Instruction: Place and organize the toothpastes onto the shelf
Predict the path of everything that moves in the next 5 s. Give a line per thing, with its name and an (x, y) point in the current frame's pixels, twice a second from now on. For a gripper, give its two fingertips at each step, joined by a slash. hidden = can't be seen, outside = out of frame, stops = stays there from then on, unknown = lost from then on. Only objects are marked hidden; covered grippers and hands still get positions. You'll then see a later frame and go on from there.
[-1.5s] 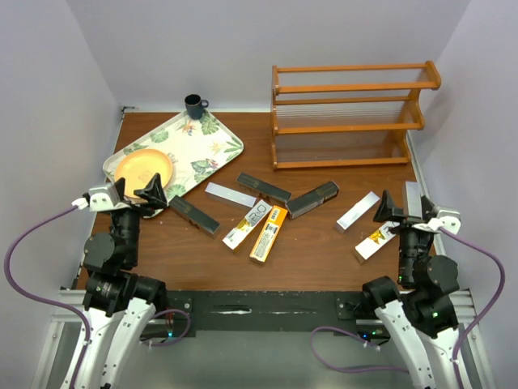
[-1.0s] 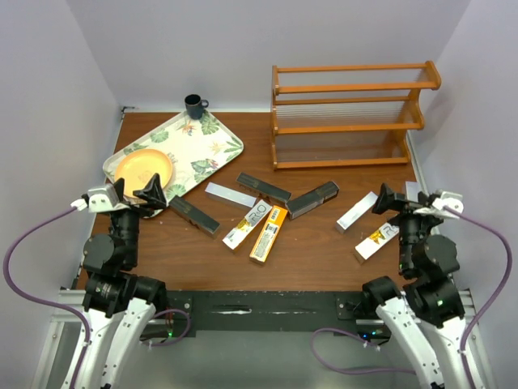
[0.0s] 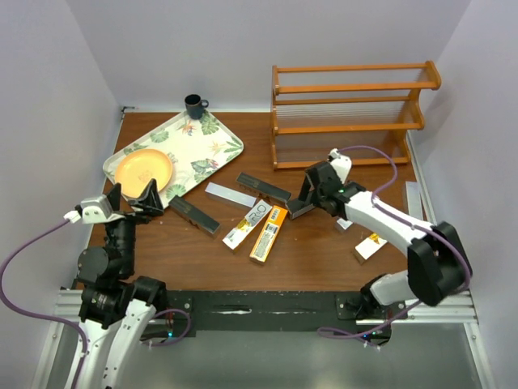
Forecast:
black toothpaste box: (312, 199) (314, 202) (316, 205) (316, 206) (314, 204) (313, 203) (311, 201) (313, 192) (332, 169) (344, 159) (358, 143)
robot's left gripper: (120, 182)/(153, 178) (120, 183)/(154, 179) (122, 183)/(155, 179) (122, 183)/(155, 179) (122, 183)/(155, 179) (122, 183)/(155, 179) (123, 183)/(156, 179) (123, 183)/(156, 180) (125, 183)/(158, 181) (131, 183)/(163, 183) (144, 181)/(176, 182)
robot's right gripper: (307, 194)/(334, 202) (295, 195)/(320, 204) (305, 204)/(331, 211) (302, 203)/(328, 210) (293, 215)/(314, 222) (299, 213)/(314, 220) (301, 210)/(312, 216) (307, 208)/(319, 211) (324, 182)/(336, 182) (342, 174)/(353, 173) (356, 158)/(368, 157)

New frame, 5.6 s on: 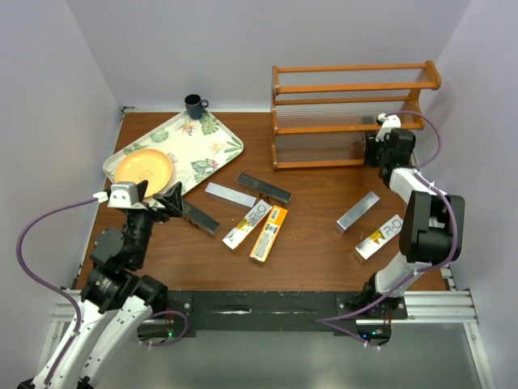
robot's right gripper: (366, 153)/(377, 153) (367, 146)/(377, 146) (372, 147)/(383, 147) (370, 153)/(383, 152) (368, 152)/(386, 151) (360, 149)/(387, 148) (305, 180)/(328, 171) (277, 207)/(295, 194) (275, 200)/(292, 187) (269, 193)/(283, 181) (270, 198)/(277, 189)

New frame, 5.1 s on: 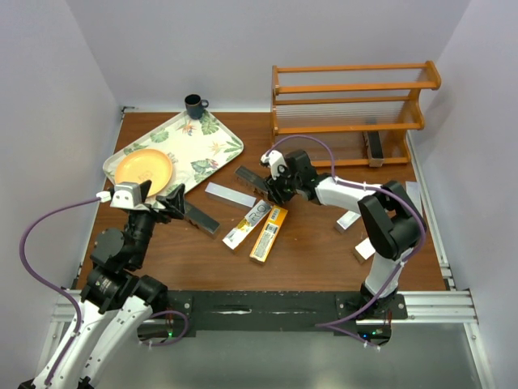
black toothpaste box: (260, 184) (260, 189) (263, 191) (276, 183) (314, 166) (332, 153) (336, 143) stops
robot's right gripper: (270, 197)/(277, 190) (272, 205)/(280, 196) (272, 203)/(276, 199) (284, 199)/(288, 196) (325, 183)/(330, 181) (334, 173)/(340, 173) (334, 152)/(339, 152) (333, 152)/(343, 152) (330, 146)/(353, 147) (314, 165)/(341, 163) (262, 198)/(285, 185)

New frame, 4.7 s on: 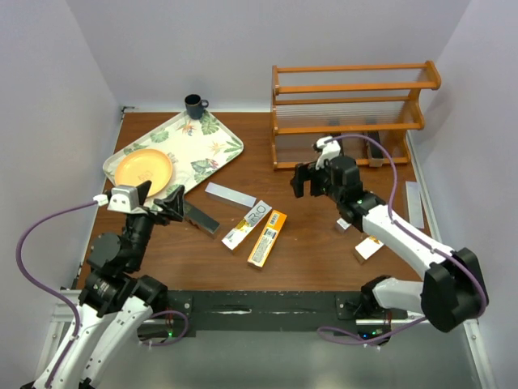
black toothpaste box: (194, 216) (194, 216) (194, 216) (194, 216) (195, 219) (206, 206) (265, 185) (301, 171) (296, 156) (291, 148) (291, 148)
robot's right gripper: (292, 181)/(316, 174) (236, 218)/(256, 201) (194, 233)/(210, 212) (201, 239)/(212, 223) (204, 234)/(210, 226) (216, 225)/(222, 216) (273, 210)/(281, 204) (305, 189)/(315, 187) (295, 165)/(304, 164) (288, 156)/(297, 155) (287, 158)/(296, 158)

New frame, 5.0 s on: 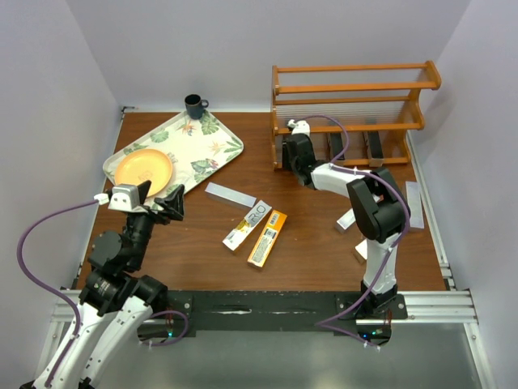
orange toothpaste box: (267, 239) (267, 239) (267, 239) (267, 239) (268, 239) (275, 238) (286, 236) stops
robot's left gripper: (151, 180)/(182, 184) (151, 180)/(182, 184) (153, 180)/(184, 184) (157, 180)/(188, 184) (158, 180)/(189, 184) (172, 181)/(202, 188) (208, 191)/(233, 201) (232, 210)/(255, 223) (243, 217)/(263, 229) (249, 221)/(261, 228) (244, 210)/(257, 213)
robot's right gripper: (287, 158)/(296, 158) (281, 160)/(303, 159) (285, 162)/(311, 160) (267, 214)/(293, 209) (249, 245)/(276, 239) (265, 246)/(292, 241) (281, 233)/(309, 229) (291, 235)/(318, 230) (293, 237)/(320, 232) (293, 238)/(320, 232) (278, 242)/(302, 232)

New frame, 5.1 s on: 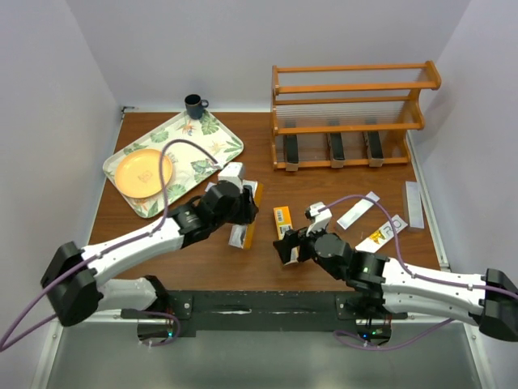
silver and orange toothpaste box: (246, 214) (241, 211) (240, 207) (239, 206) (255, 190) (277, 162) (299, 133) (296, 117) (289, 113) stops
robot's left gripper: (243, 207)/(256, 209) (237, 208)/(247, 203) (238, 204)/(246, 197) (238, 203)/(245, 196) (216, 192)/(233, 181) (172, 168)/(203, 163) (169, 172)/(201, 172) (168, 172)/(201, 172) (170, 172)/(202, 172) stops
robot's right gripper: (274, 243)/(298, 232) (248, 245)/(269, 231) (239, 236)/(259, 225) (242, 229)/(251, 224) (261, 225)/(270, 219) (297, 196)/(309, 192) (303, 152)/(315, 151) (294, 129)/(305, 128) (287, 127)/(298, 126) (281, 126)/(304, 124) (298, 142)/(327, 141)

